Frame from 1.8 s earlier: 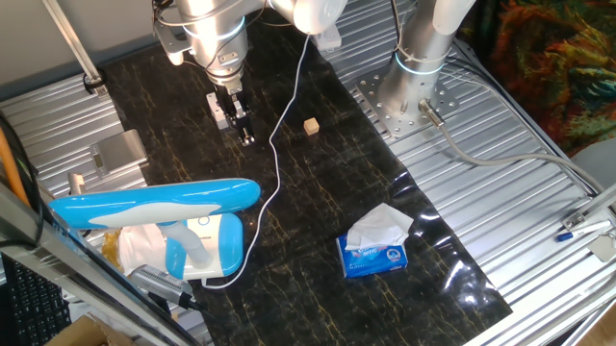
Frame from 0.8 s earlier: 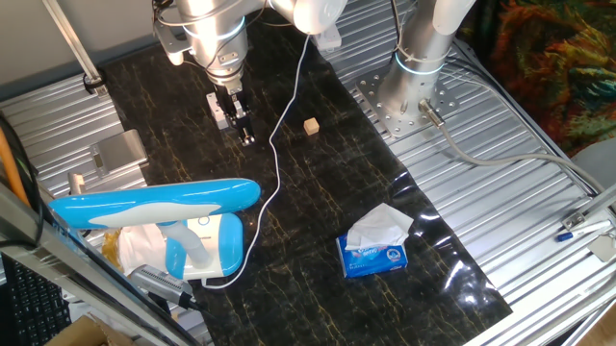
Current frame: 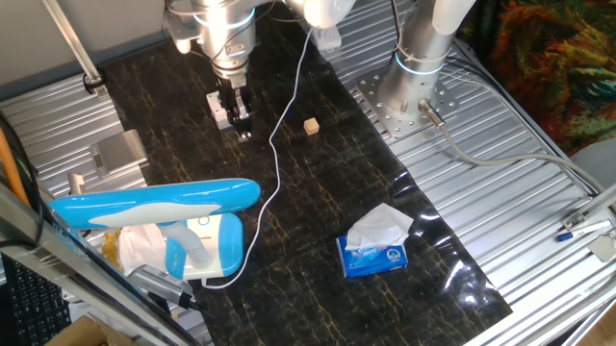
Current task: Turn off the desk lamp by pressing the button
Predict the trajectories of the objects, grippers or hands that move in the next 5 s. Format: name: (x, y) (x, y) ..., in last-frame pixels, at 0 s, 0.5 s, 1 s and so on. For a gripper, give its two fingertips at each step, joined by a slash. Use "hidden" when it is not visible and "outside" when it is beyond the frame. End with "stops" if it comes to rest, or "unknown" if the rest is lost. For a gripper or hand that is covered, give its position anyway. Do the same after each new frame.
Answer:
gripper: (242, 138)/(232, 118) (224, 138)/(222, 132) (213, 139)/(213, 139) (205, 137)/(205, 137) (204, 137)/(204, 137) (206, 136)/(206, 136) (205, 136)/(205, 136) (205, 137)/(205, 137) (203, 140)/(203, 140) (184, 142)/(184, 142) (174, 164)/(174, 164)

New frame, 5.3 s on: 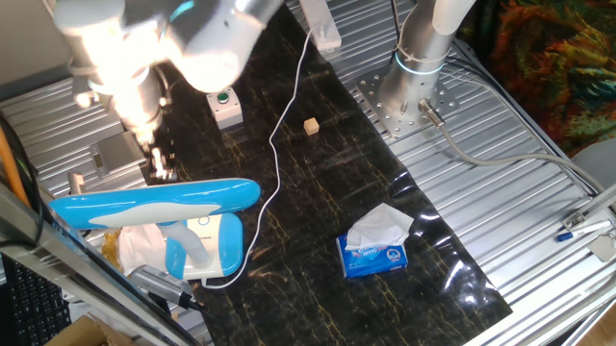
gripper: (171, 177)/(171, 177) (170, 190)/(170, 190) (177, 197)/(177, 192) (181, 205)/(180, 187) (187, 212)/(184, 184) (189, 217)/(187, 190) (195, 220)/(192, 192) stops

